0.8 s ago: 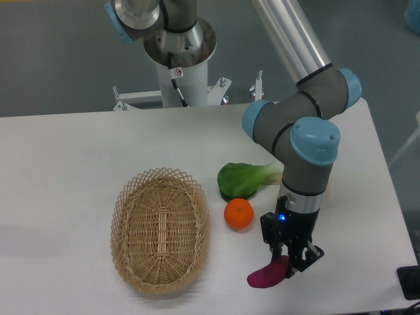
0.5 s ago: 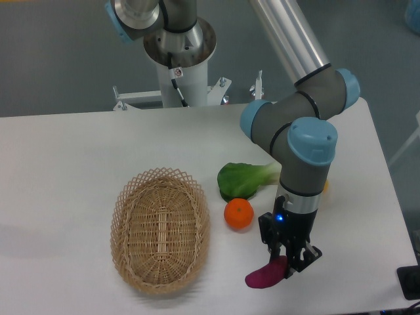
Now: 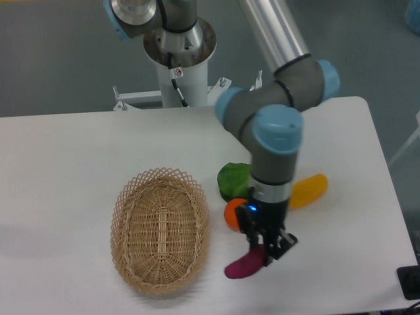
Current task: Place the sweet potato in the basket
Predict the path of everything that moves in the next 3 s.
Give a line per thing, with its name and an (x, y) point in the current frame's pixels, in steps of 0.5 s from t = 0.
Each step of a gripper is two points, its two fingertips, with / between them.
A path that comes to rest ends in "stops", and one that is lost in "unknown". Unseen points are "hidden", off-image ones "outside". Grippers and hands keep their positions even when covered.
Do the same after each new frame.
purple sweet potato: (245, 263) (192, 246) (159, 237) (164, 239) (173, 241) stops
gripper: (267, 261)/(261, 255) (202, 236)/(197, 231) (177, 228)/(172, 223) (181, 233)/(161, 214) (184, 236)/(160, 213) (240, 236)/(211, 215) (281, 215)/(254, 190)

